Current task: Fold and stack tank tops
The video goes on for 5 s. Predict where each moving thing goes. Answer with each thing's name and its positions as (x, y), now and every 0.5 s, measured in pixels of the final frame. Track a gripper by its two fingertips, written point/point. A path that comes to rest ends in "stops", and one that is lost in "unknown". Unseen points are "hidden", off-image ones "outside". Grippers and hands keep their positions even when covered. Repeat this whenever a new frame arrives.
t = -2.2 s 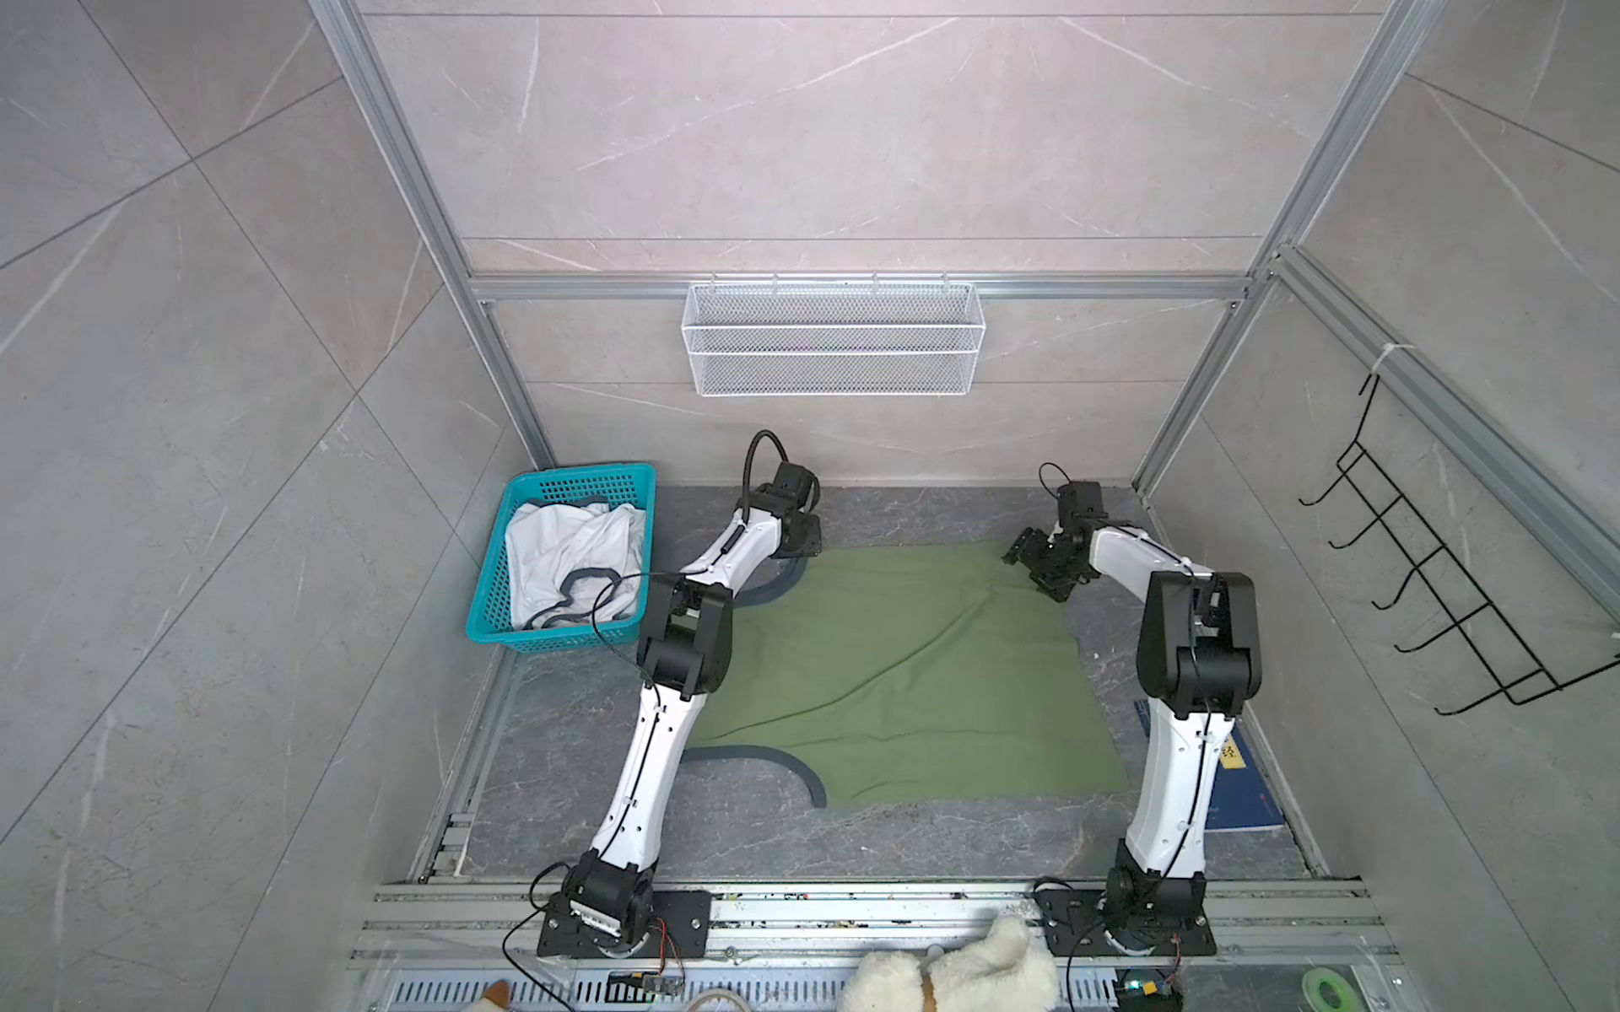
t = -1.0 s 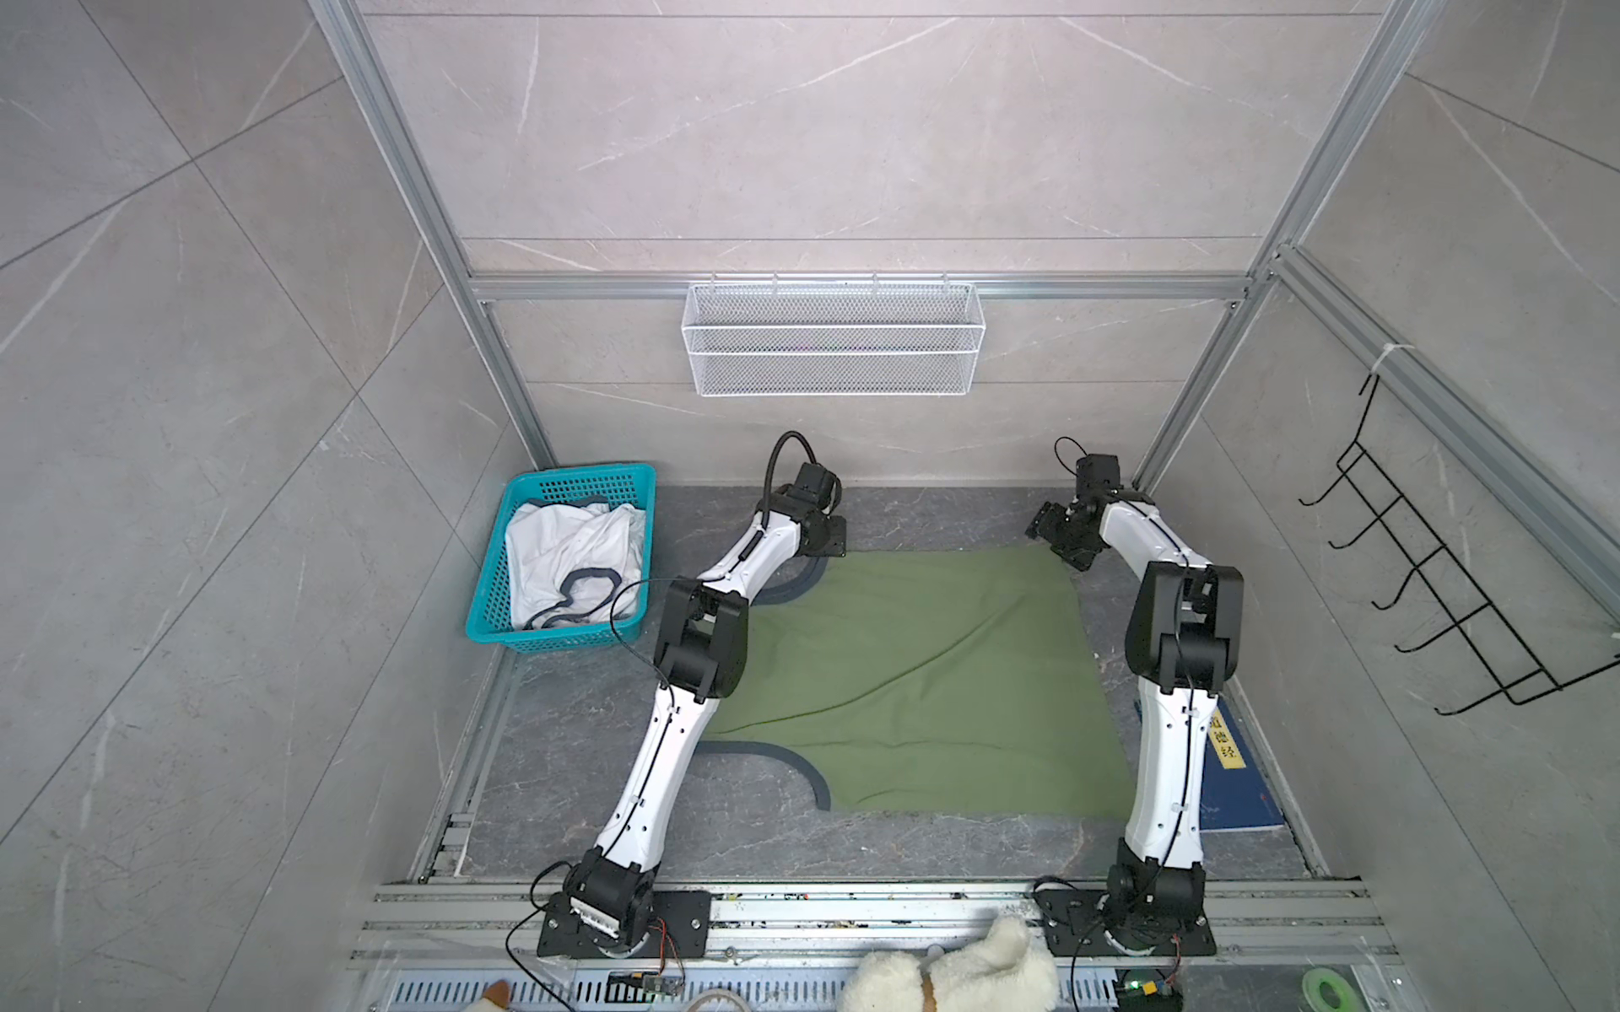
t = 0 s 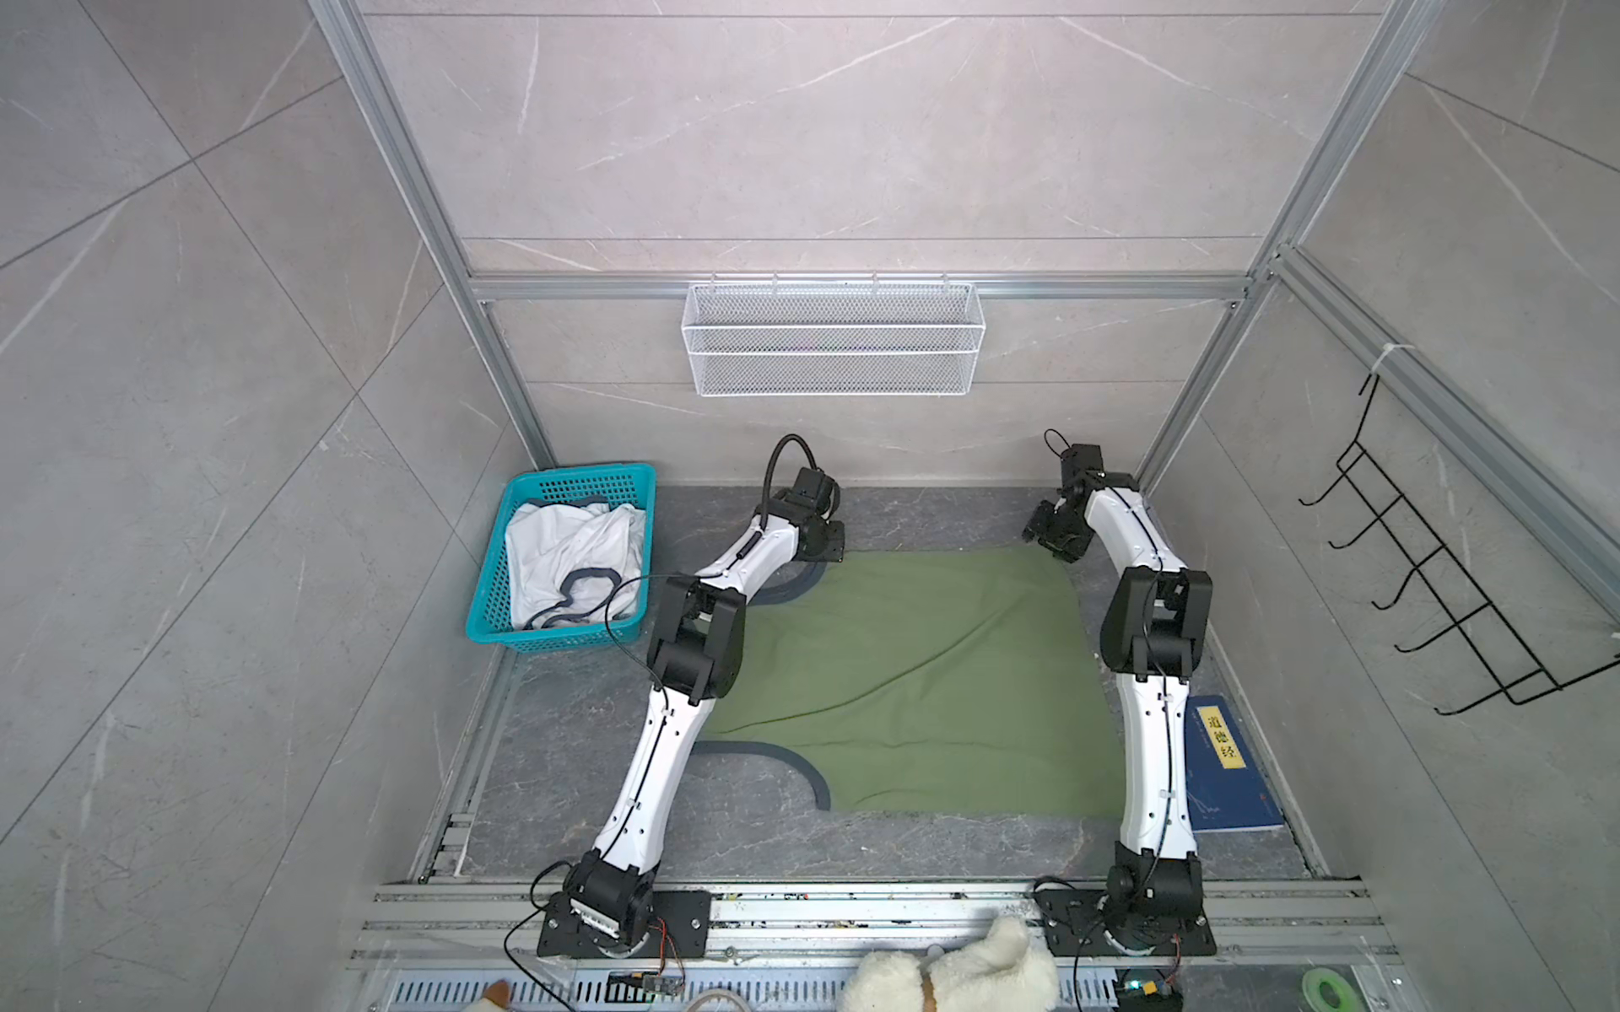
left gripper: (838, 562)/(838, 544) (836, 560)/(836, 553) (837, 553)/(837, 546) (835, 544)/(835, 537) (837, 545)/(837, 537) (841, 573)/(841, 566) (843, 612)/(843, 604) (841, 641)/(841, 634) (836, 659)/(838, 650) (797, 653)/(808, 630) (763, 636)/(775, 616)
right gripper: (1023, 536)/(1038, 552) (1027, 538)/(1032, 546) (1028, 534)/(1033, 542) (1046, 524)/(1051, 531) (1062, 526)/(1067, 534) (1072, 552)/(1077, 559) (1080, 595)/(1085, 603) (1081, 632)/(1087, 640) (1085, 646)/(1092, 655) (1080, 631)/(1093, 652) (1070, 629)/(1086, 652)

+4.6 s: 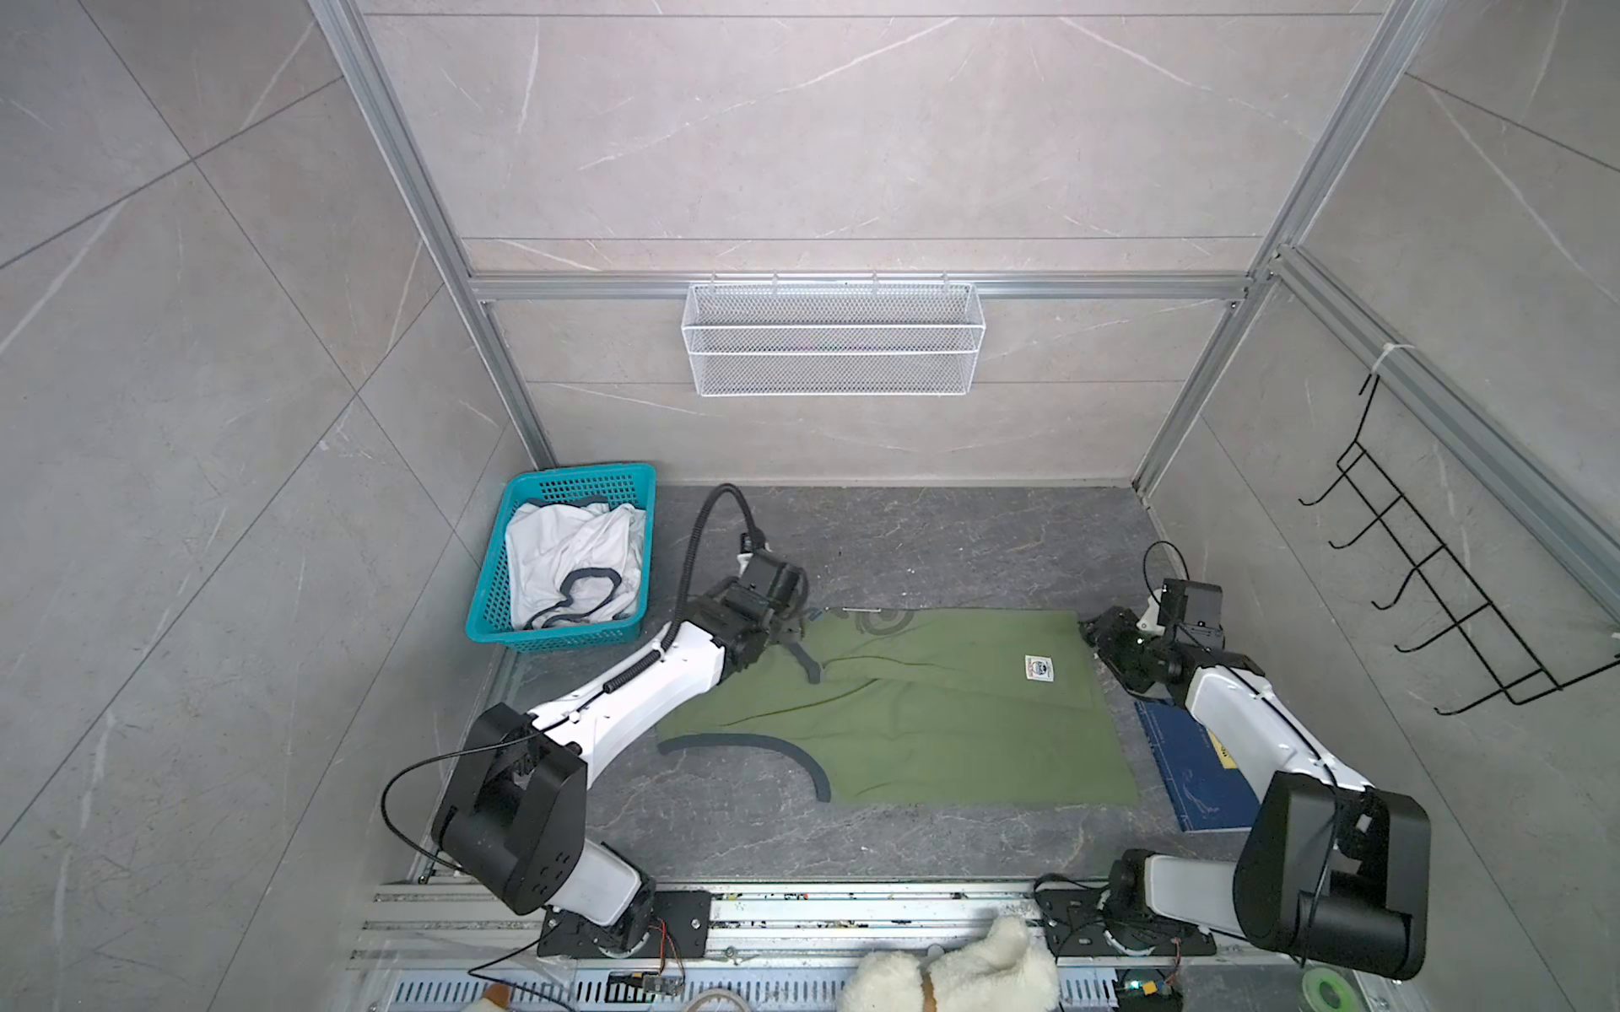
left gripper: (787, 650)/(800, 625) (757, 633)/(769, 613) (727, 616)/(738, 602) (719, 614)/(729, 603) (717, 617)/(725, 606) (701, 625)/(709, 617) (693, 640)/(700, 632) stops
right gripper: (1078, 627)/(1093, 650) (1068, 630)/(1084, 653) (1058, 632)/(1075, 655) (1055, 631)/(1072, 654) (1053, 630)/(1071, 653) (1050, 635)/(1068, 658) (1029, 616)/(1047, 639) (1034, 611)/(1051, 633) (1044, 609)/(1062, 632) (1057, 621)/(1075, 644) (1074, 677)/(1093, 701)

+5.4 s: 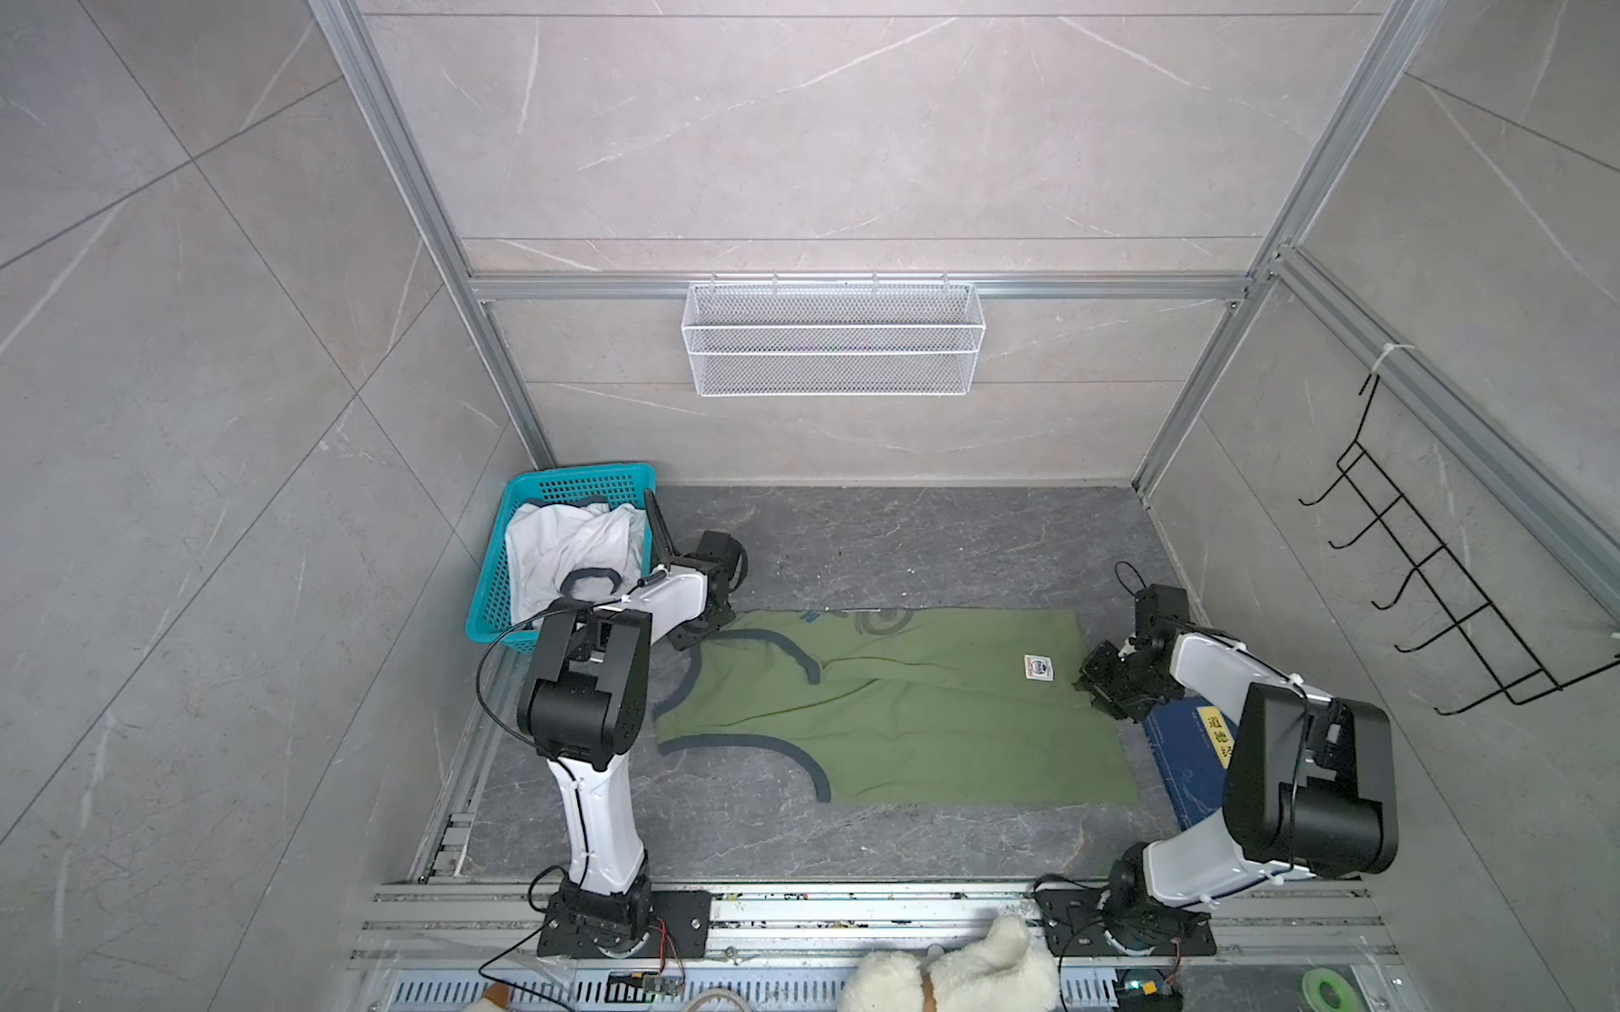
left gripper: (699, 643)/(711, 630) (699, 643)/(711, 630) (699, 643)/(711, 630) (719, 643)/(730, 628) (770, 644)/(777, 624) (820, 645)/(825, 620) (854, 655)/(856, 627) (863, 679)/(864, 653) (876, 668)/(876, 643) (890, 628)/(890, 609) (895, 615)/(895, 605)
right gripper: (1076, 681)/(1091, 701) (1076, 683)/(1083, 693) (1085, 675)/(1093, 685) (1085, 666)/(1093, 678) (1069, 655)/(1081, 671) (1053, 644)/(1068, 664) (1041, 632)/(1059, 654) (1038, 618)/(1055, 639) (1036, 611)/(1053, 630) (1032, 614)/(1045, 629) (1024, 606)/(1034, 616)

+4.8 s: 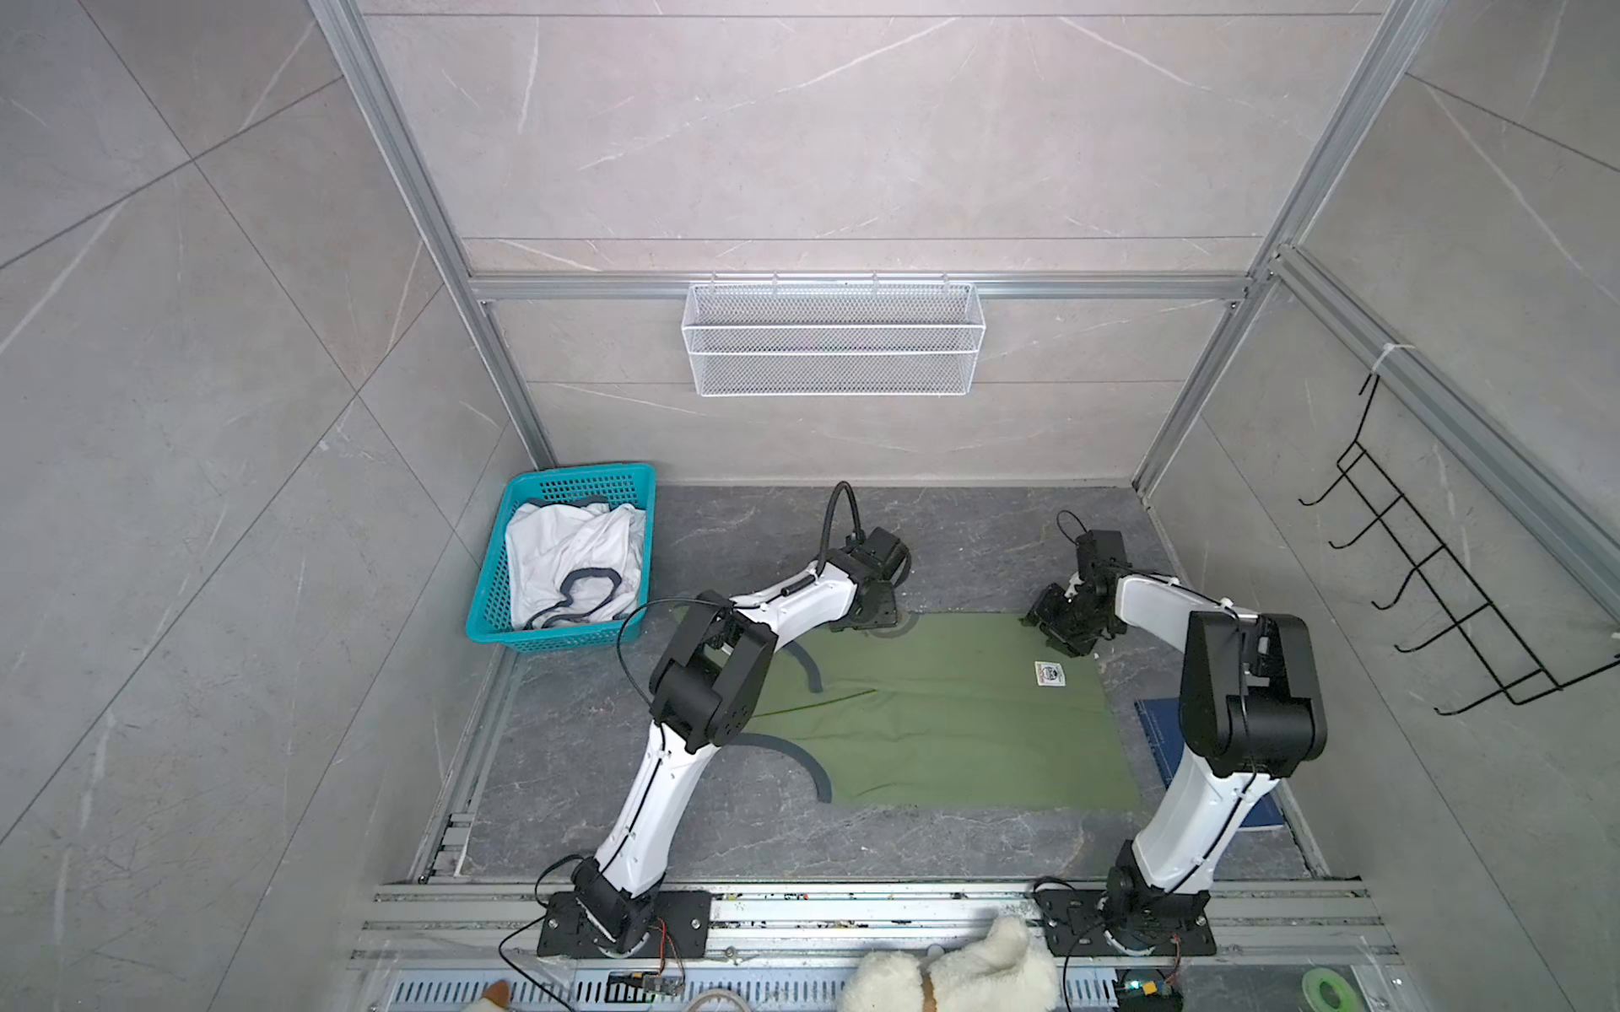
green tank top: (911, 706) (918, 681) (926, 655) (926, 655) (926, 655) (926, 655) (926, 655) (926, 655) (924, 655) (918, 645) (908, 627)
left gripper: (894, 625)/(894, 615) (898, 601)/(898, 591) (901, 582)/(901, 571) (894, 658)/(900, 635) (885, 726)/(894, 694) (868, 754)/(873, 726) (868, 754)/(871, 731) (868, 750)/(871, 737) (868, 749)/(871, 739) (878, 706)/(879, 696) (876, 638)/(876, 628)
right gripper: (1023, 617)/(1033, 627) (1025, 589)/(1036, 599) (1029, 567)/(1040, 578) (1049, 612)/(1065, 629) (1069, 657)/(1089, 681) (1086, 698)/(1106, 724) (1114, 711)/(1134, 736) (1105, 715)/(1121, 736) (1104, 710)/(1113, 722) (1108, 678)/(1113, 686) (1097, 615)/(1102, 622)

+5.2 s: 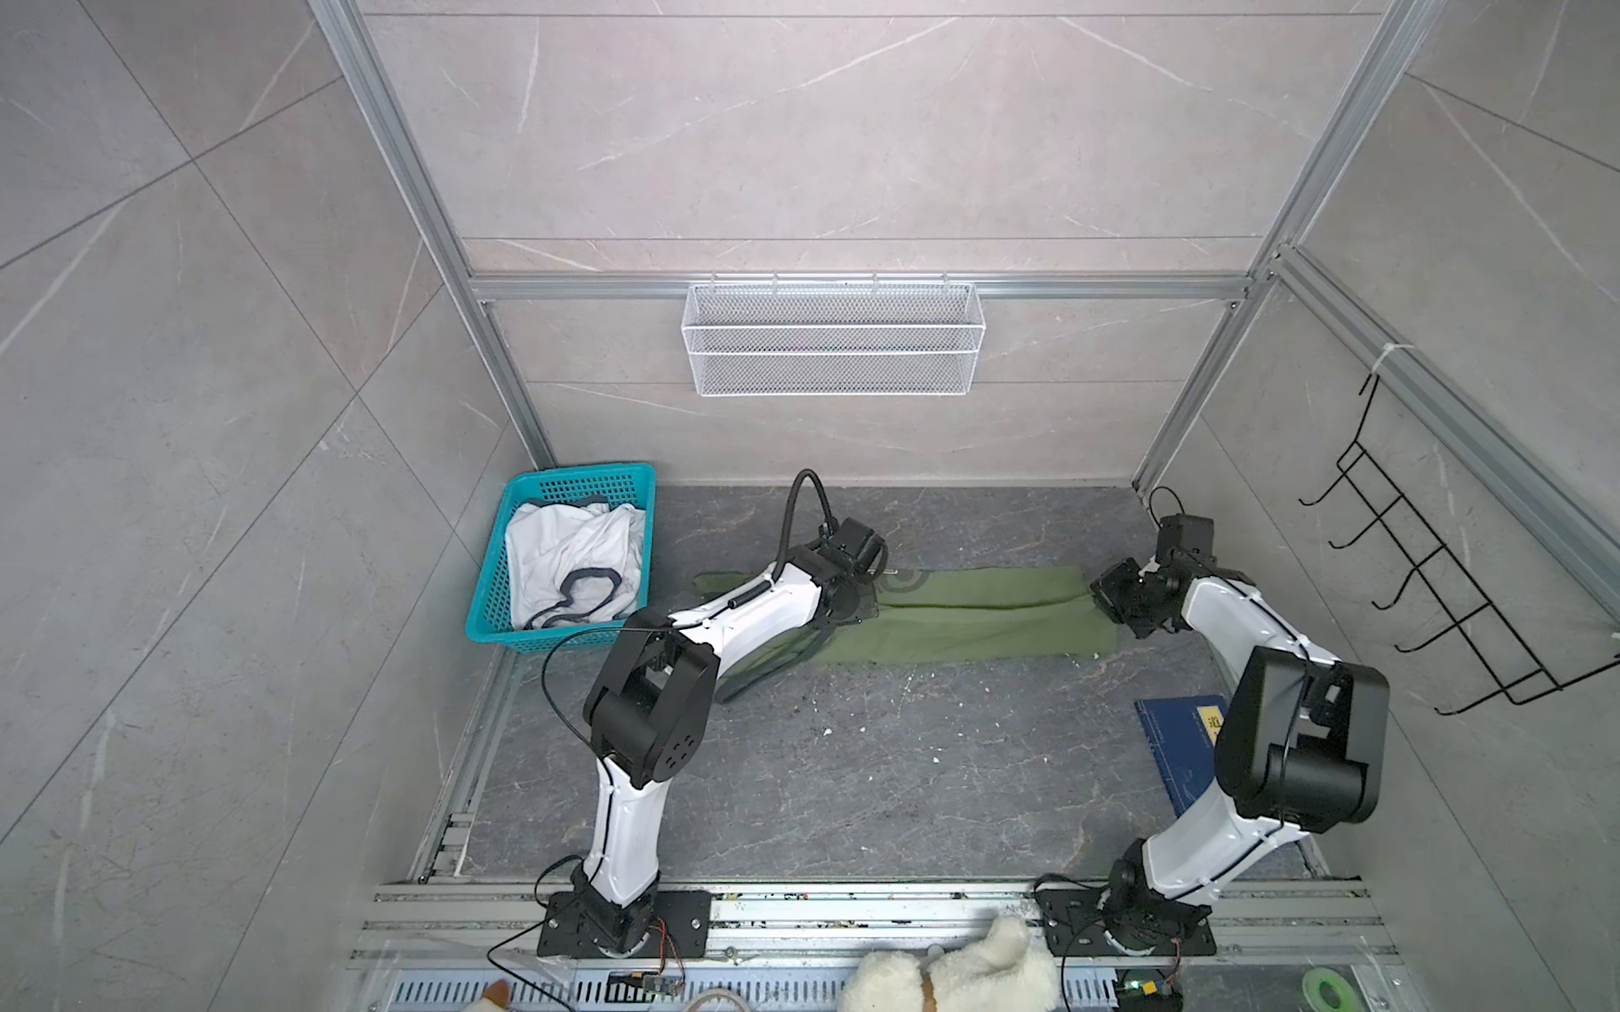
left gripper: (873, 610)/(873, 600) (867, 589)/(867, 579) (860, 586)/(860, 575) (846, 596)/(847, 577) (797, 655)/(802, 627) (762, 698)/(762, 670) (757, 678)/(757, 665) (721, 629)/(725, 619) (708, 626)/(713, 610) (747, 636)/(752, 614) (704, 654)/(715, 637)
right gripper: (1091, 587)/(1096, 595) (1065, 560)/(1073, 570) (1063, 563)/(1072, 575) (1058, 563)/(1074, 584) (1045, 582)/(1063, 605) (1048, 600)/(1066, 620) (1050, 602)/(1068, 622) (1046, 604)/(1064, 624) (1041, 607)/(1059, 627) (1028, 593)/(1046, 613) (1025, 589)/(1043, 610)

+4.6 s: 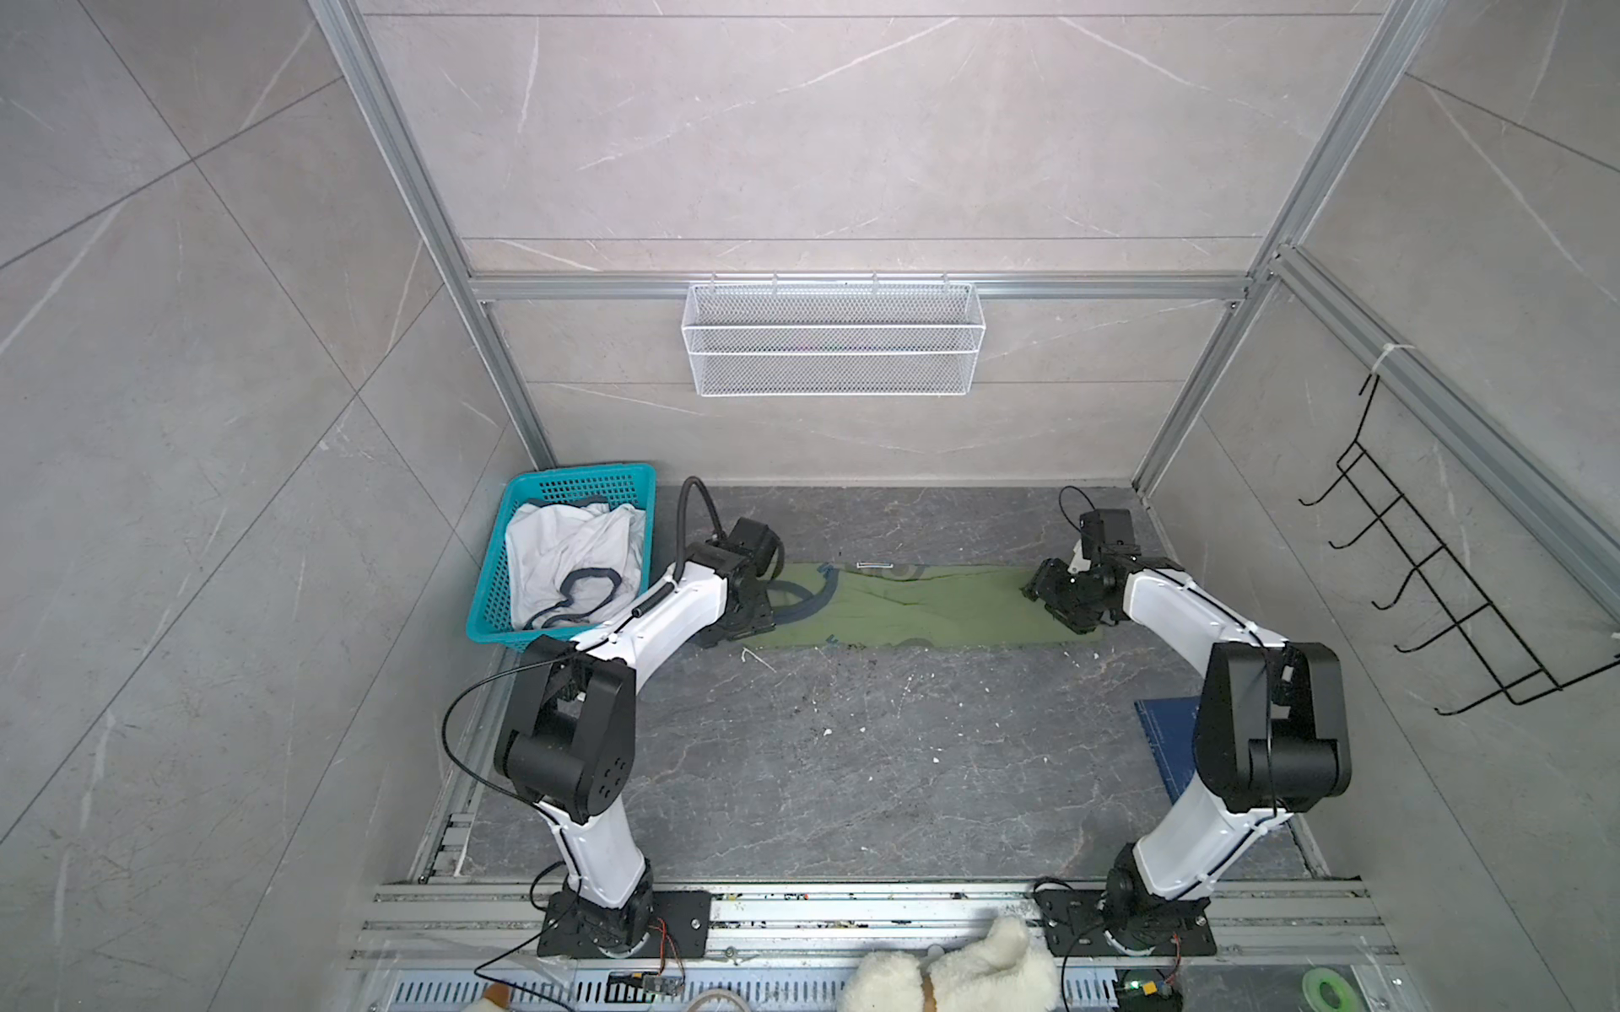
green tank top: (894, 605) (894, 605) (889, 605) (890, 607) (891, 607) (899, 620) (911, 625) (911, 625) (908, 628) (894, 646) (901, 662)
left gripper: (757, 638)/(762, 615) (691, 658)/(704, 643) (722, 648)/(730, 632) (794, 633)/(798, 613) (807, 632)/(807, 615) (805, 612)/(805, 595) (802, 579)/(802, 562) (904, 610)/(904, 586) (888, 619)/(888, 599) (854, 600)/(854, 579) (869, 596)/(869, 574)
right gripper: (1025, 589)/(1043, 610) (1025, 589)/(1043, 610) (1023, 588)/(1039, 609) (1014, 576)/(1031, 597) (1007, 582)/(1025, 602) (1038, 630)/(1056, 650) (1056, 658)/(1073, 681) (1055, 625)/(1073, 647) (1045, 656)/(1063, 677) (1009, 713)/(1027, 736) (1001, 729)/(1012, 756)

